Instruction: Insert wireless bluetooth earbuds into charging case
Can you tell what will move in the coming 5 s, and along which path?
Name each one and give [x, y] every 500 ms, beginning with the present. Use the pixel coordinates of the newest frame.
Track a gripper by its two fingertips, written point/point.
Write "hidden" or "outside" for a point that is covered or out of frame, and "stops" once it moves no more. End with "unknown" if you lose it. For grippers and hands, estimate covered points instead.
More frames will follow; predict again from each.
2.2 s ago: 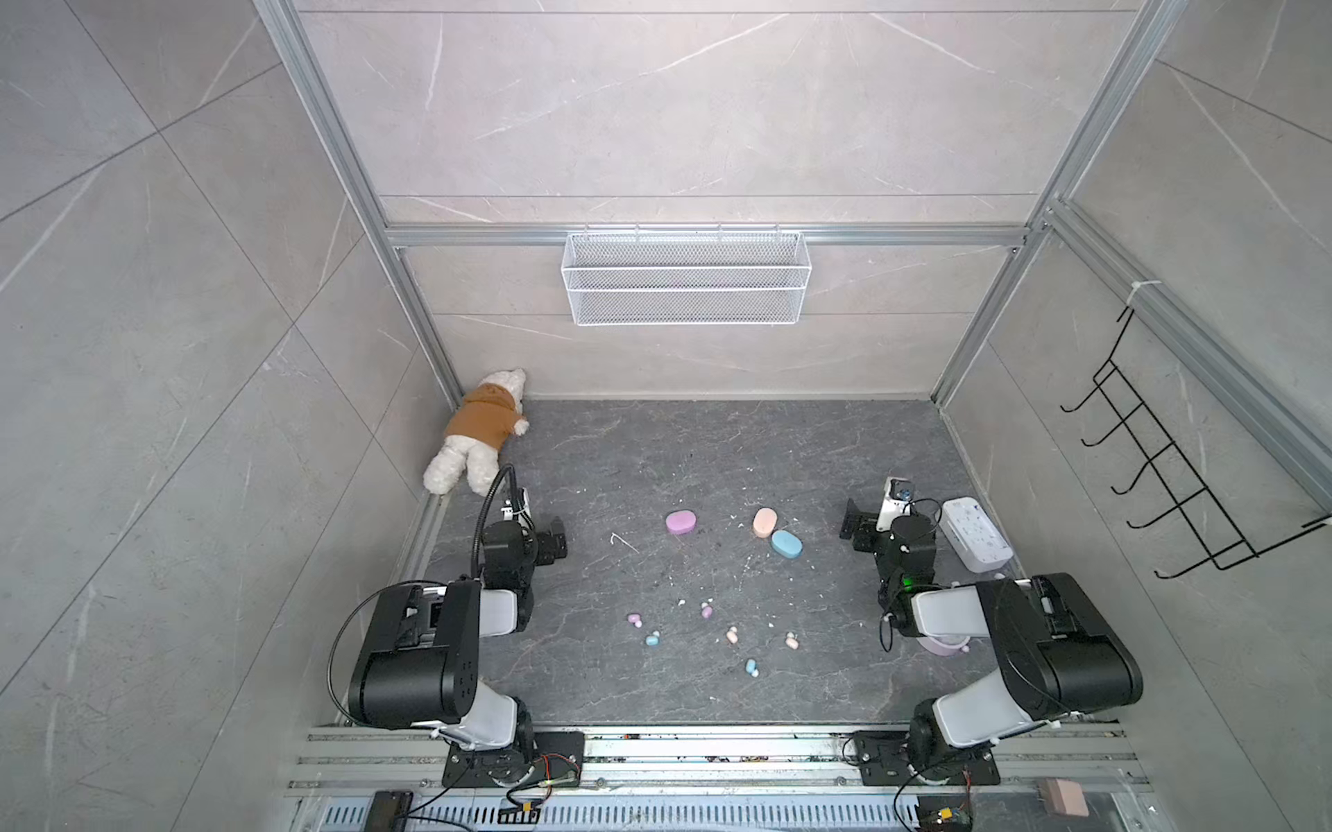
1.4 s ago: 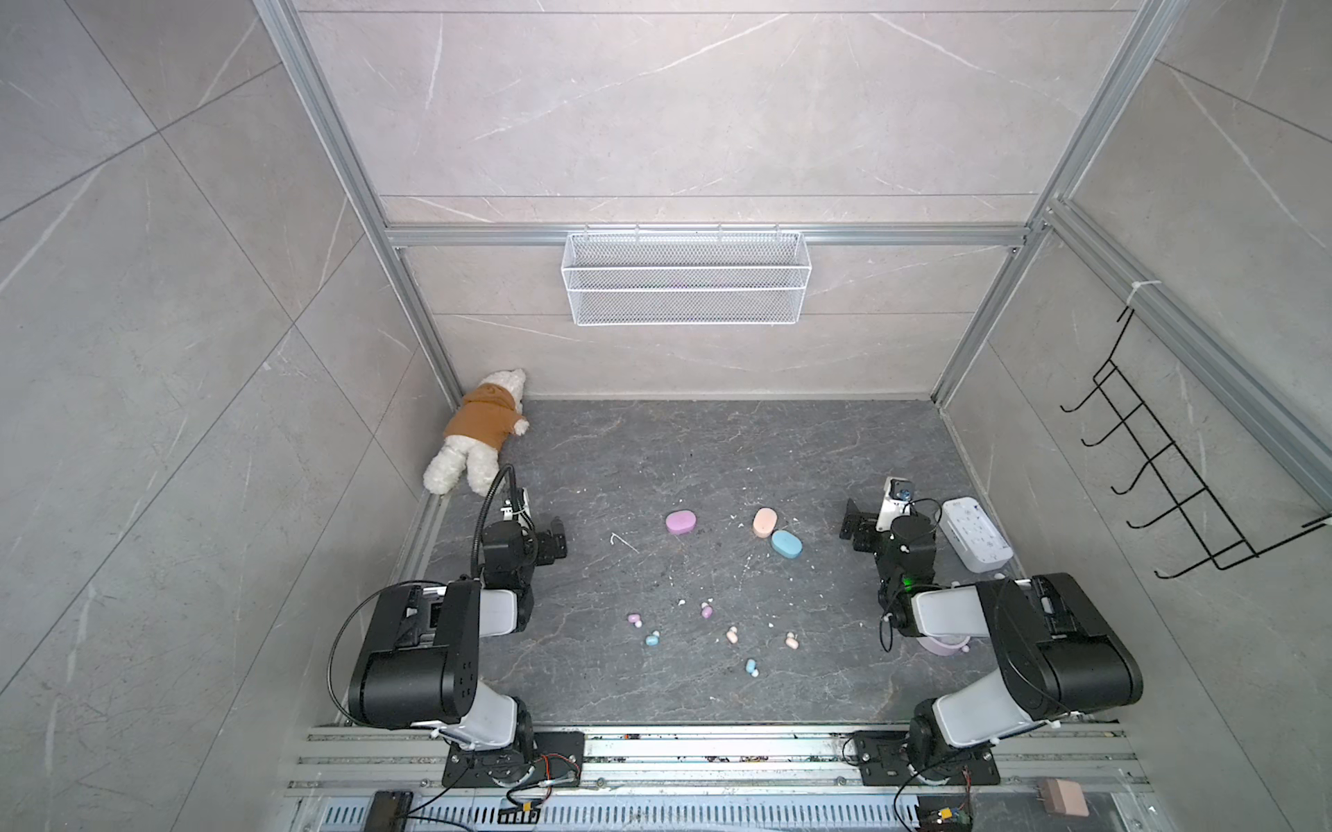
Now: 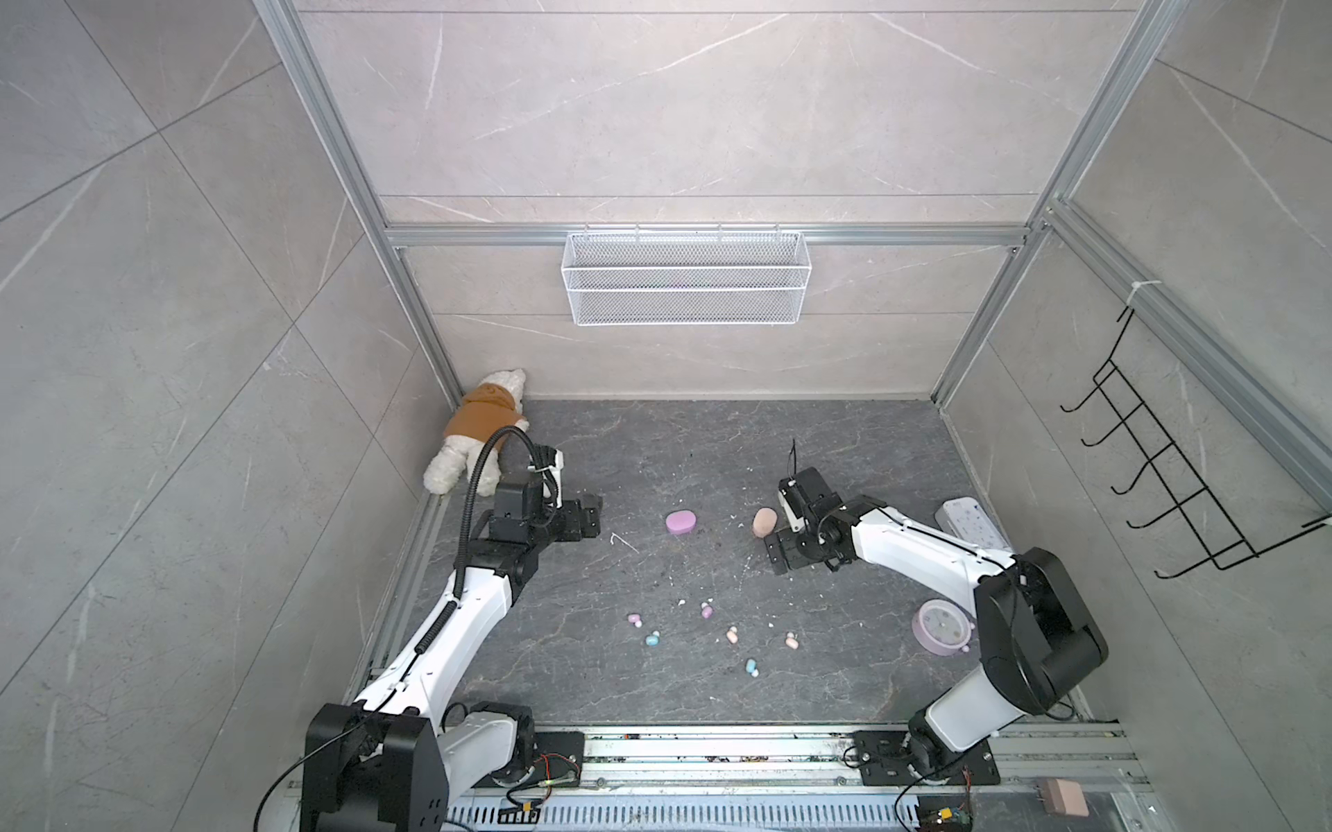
robot's left gripper: [551, 503]/[600, 502] [556, 502]/[605, 501] [560, 504]/[611, 504] [563, 504]/[613, 505] [562, 503]/[612, 503] [562, 503]/[612, 502] [562, 502]/[612, 501] [572, 505]/[621, 507] [668, 503]/[703, 532] [734, 499]/[754, 541] [762, 509]/[774, 555]
robot's right gripper: [774, 557]/[821, 543] [780, 557]/[826, 540] [805, 549]/[852, 535] [775, 535]/[813, 521] [777, 540]/[811, 528] [779, 541]/[809, 530] [781, 537]/[807, 527] [787, 540]/[814, 532] [774, 524]/[803, 517] [766, 521]/[797, 519] [760, 519]/[791, 518]

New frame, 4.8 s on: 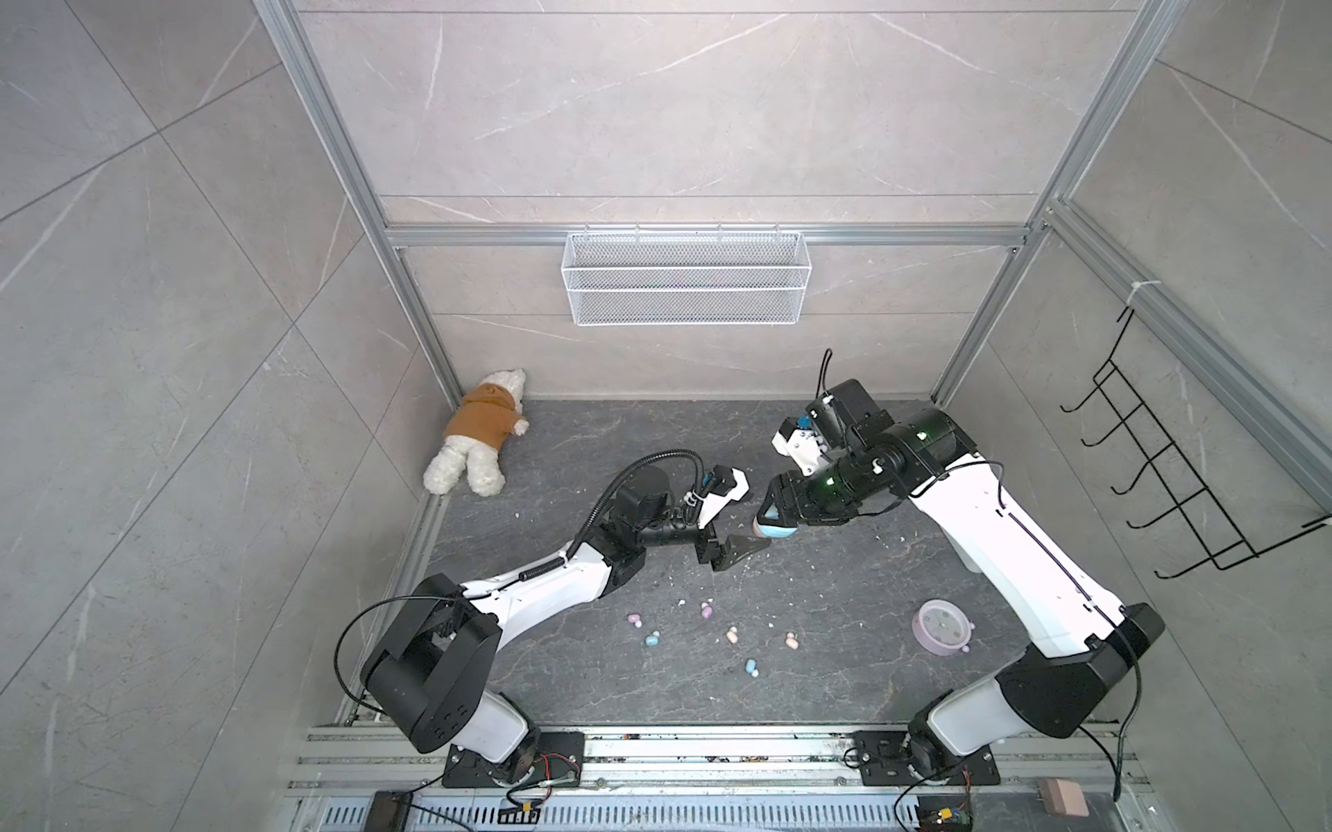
blue charging case: [774, 526] [772, 524] [768, 528] [766, 526] [766, 526] [766, 526] [766, 526] [763, 530] [748, 534] [723, 538] [721, 522]
robot's left gripper: [754, 499]/[769, 544] [768, 514]/[779, 559] [770, 511]/[779, 546] [774, 511]/[781, 545] [774, 514]/[780, 542] [773, 515]/[779, 544] [773, 517]/[779, 542] [772, 520]/[777, 545] [757, 531]/[764, 555] [729, 531]/[737, 556] [730, 513]/[736, 534]
robot's right gripper: [761, 520]/[791, 519] [756, 518]/[786, 517] [752, 521]/[781, 522] [750, 520]/[779, 521] [750, 519]/[779, 520] [750, 519]/[779, 520] [750, 519]/[778, 520] [747, 517]/[787, 518] [765, 528]/[816, 526] [765, 549]/[796, 510] [750, 551]/[765, 495]

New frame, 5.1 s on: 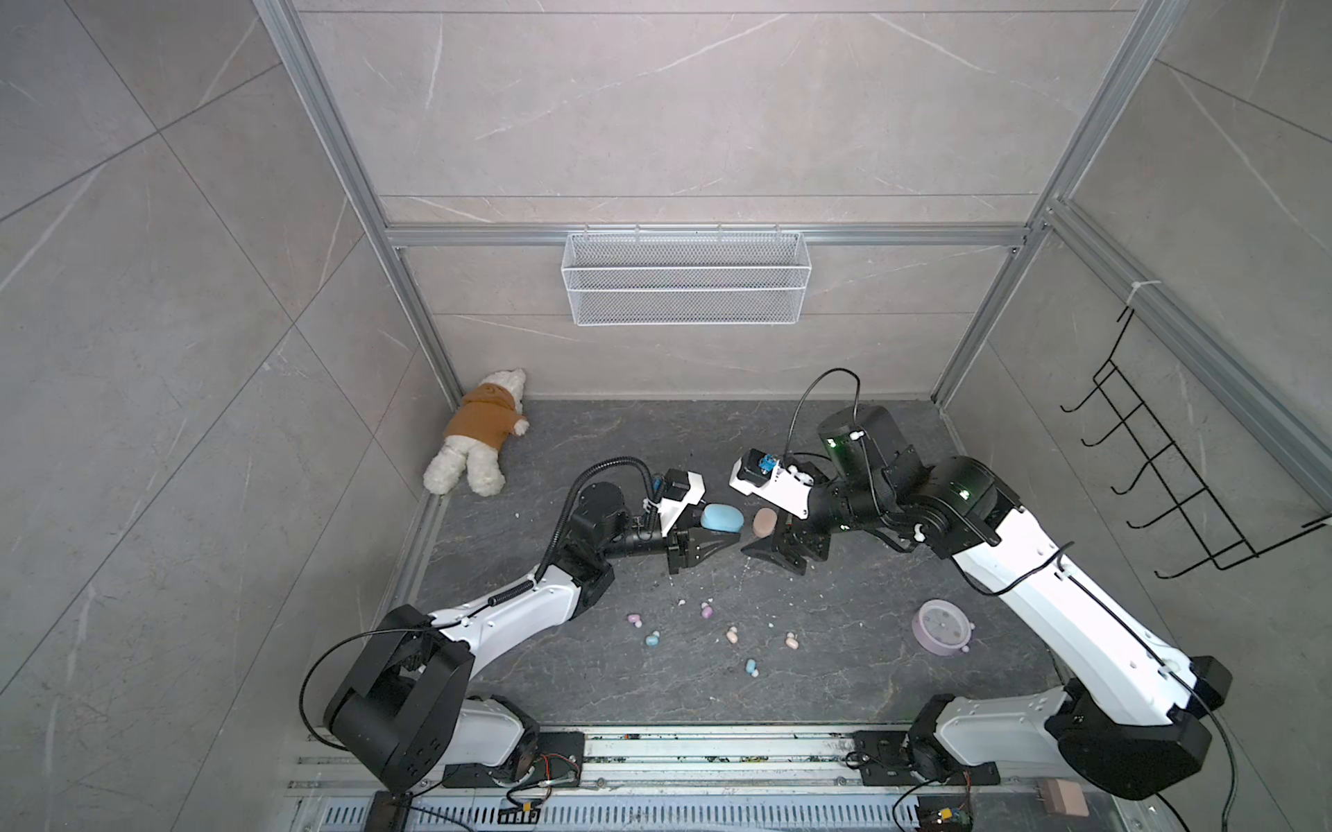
robot's left gripper: [734, 517]/[739, 539] [737, 533]/[740, 558] [737, 533]/[740, 558] [735, 535]/[739, 559] [734, 536]/[739, 560] [738, 542]/[742, 566] stops
robot's right gripper: [744, 550]/[758, 493] [735, 552]/[745, 496] [730, 551]/[741, 496] [732, 541]/[747, 488] [736, 530]/[755, 477] [747, 513]/[773, 462] [750, 543]/[770, 487] [738, 549]/[758, 497] [731, 541]/[754, 491] [738, 520]/[765, 473] [739, 524]/[767, 476]

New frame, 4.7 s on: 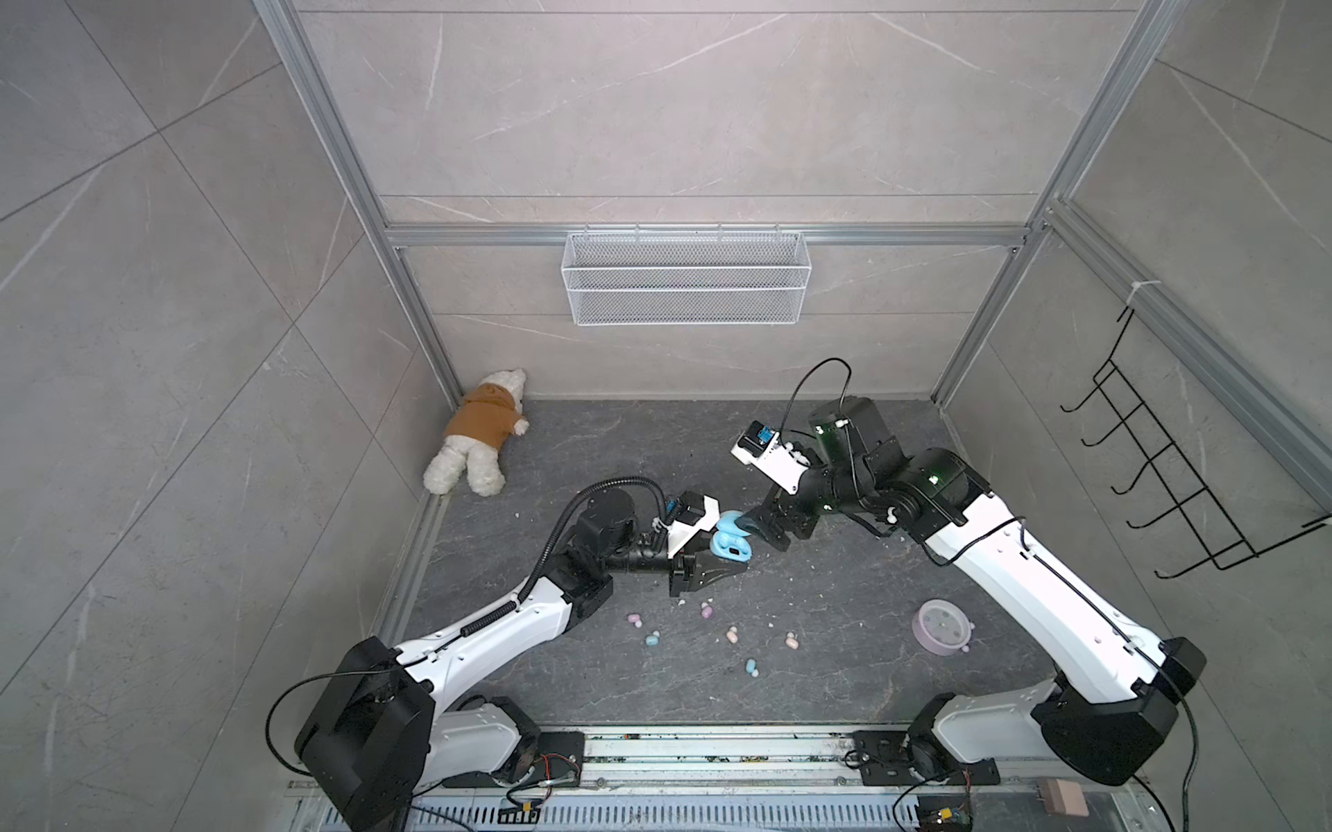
blue charging case: [730, 539] [733, 539] [729, 532] [727, 524] [718, 515] [702, 511] [689, 508] [688, 508] [686, 514] stops
robot's left gripper: [743, 544]/[746, 569] [743, 543]/[747, 567] [739, 533]/[745, 556] [735, 527]/[742, 550] [732, 516]/[739, 542] [702, 513]/[712, 535] [699, 507]/[710, 530] [699, 508]/[710, 531] [697, 514]/[708, 536] stops
robot's right gripper: [739, 522]/[766, 475] [739, 528]/[766, 479] [762, 523]/[796, 481] [777, 577]/[820, 570] [752, 634]/[797, 633] [738, 648]/[780, 643] [730, 660]/[763, 661] [733, 661]/[756, 663] [735, 662]/[756, 664] [741, 666]/[756, 667] [749, 664]/[757, 664]

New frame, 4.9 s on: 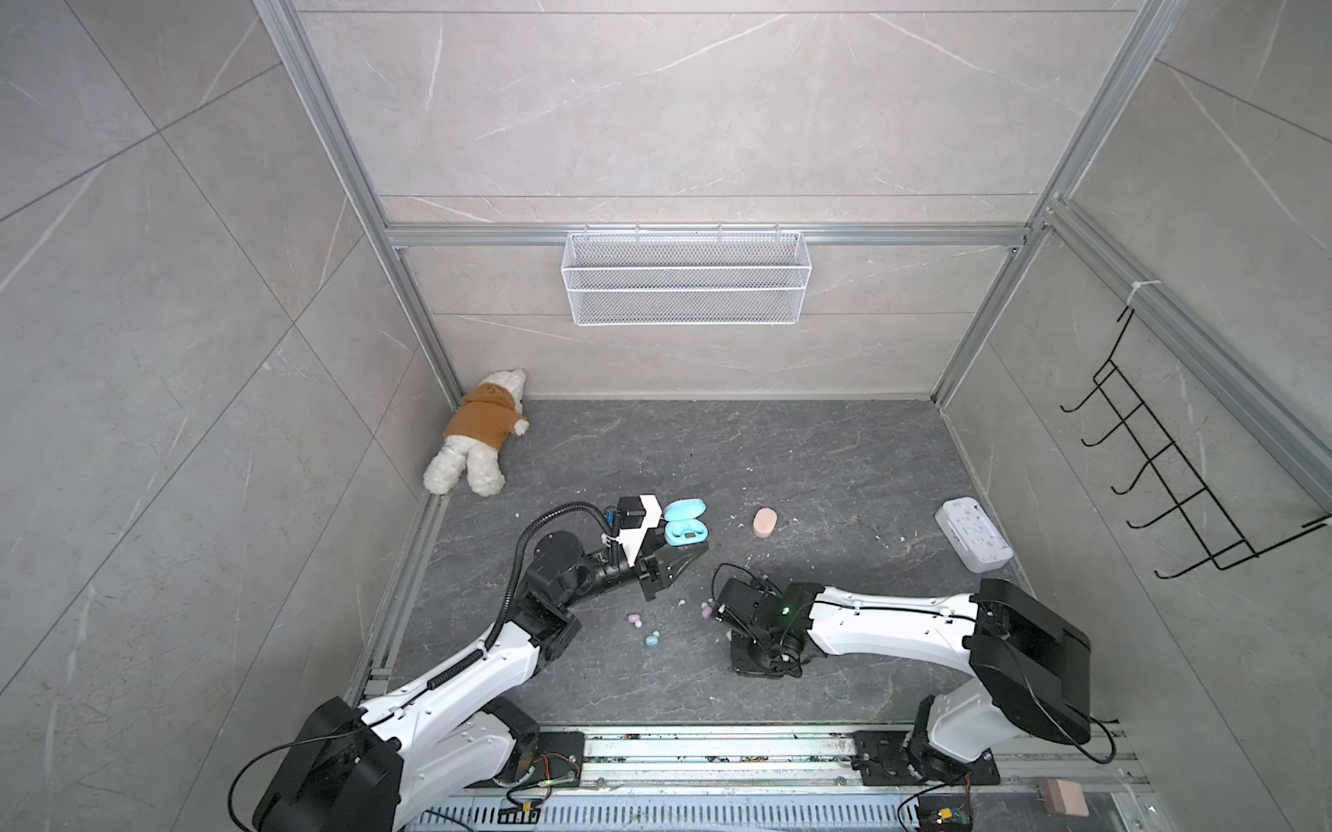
blue charging case: [685, 522] [700, 504] [724, 490] [750, 494] [759, 505] stops
blue earbud: hidden hidden hidden [797, 537] [781, 528] [770, 522] stops
robot's left gripper: [696, 524]/[706, 545] [705, 508]/[715, 531] [734, 488]/[741, 511] [768, 499]/[771, 523] [774, 515]/[776, 539] stops
robot's right gripper: [746, 665]/[755, 666] [757, 616]/[765, 616] [812, 533]/[820, 533] [809, 534]/[814, 530] [780, 523]/[783, 519] stops

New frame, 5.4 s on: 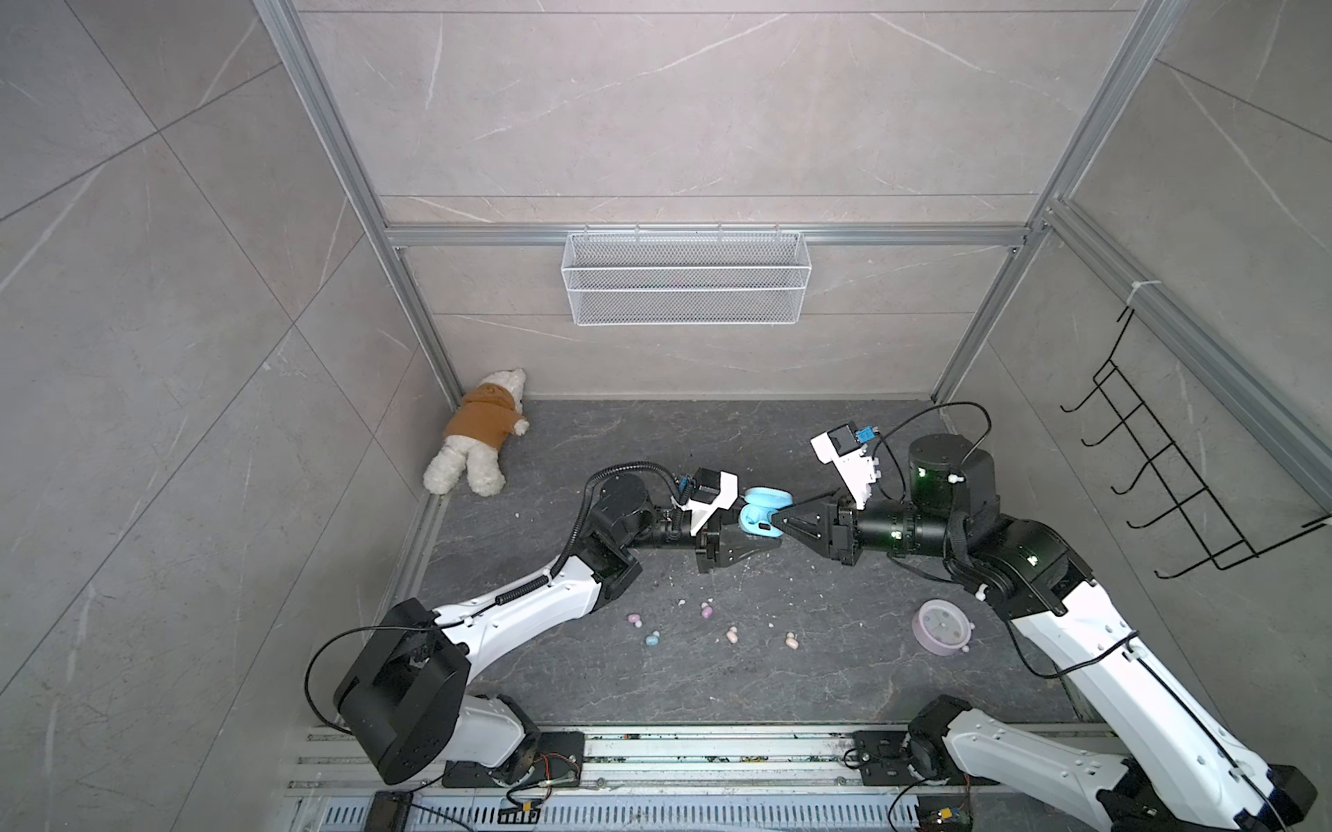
blue charging case: [764, 512] [767, 513] [769, 514] [772, 516] [709, 475] [656, 444] [624, 428] stops
blue earbud: [770, 520] [773, 522] [776, 524] [778, 526] [718, 485] [665, 453] [633, 436] stops
robot's left gripper: [778, 515]/[780, 543] [782, 518]/[784, 546] [787, 521]/[789, 547] [784, 518]/[786, 544] [713, 474]/[722, 495] [656, 442]/[668, 460] [631, 431]/[645, 446] stops
robot's right gripper: [772, 519]/[778, 514] [774, 520]/[782, 514] [775, 519]/[787, 512] [778, 522]/[791, 513] [783, 567]/[797, 558] [692, 645]/[712, 631] [640, 646]/[663, 628] [647, 643]/[670, 623] [639, 653]/[663, 629] [632, 651]/[654, 628] [637, 675]/[659, 650]

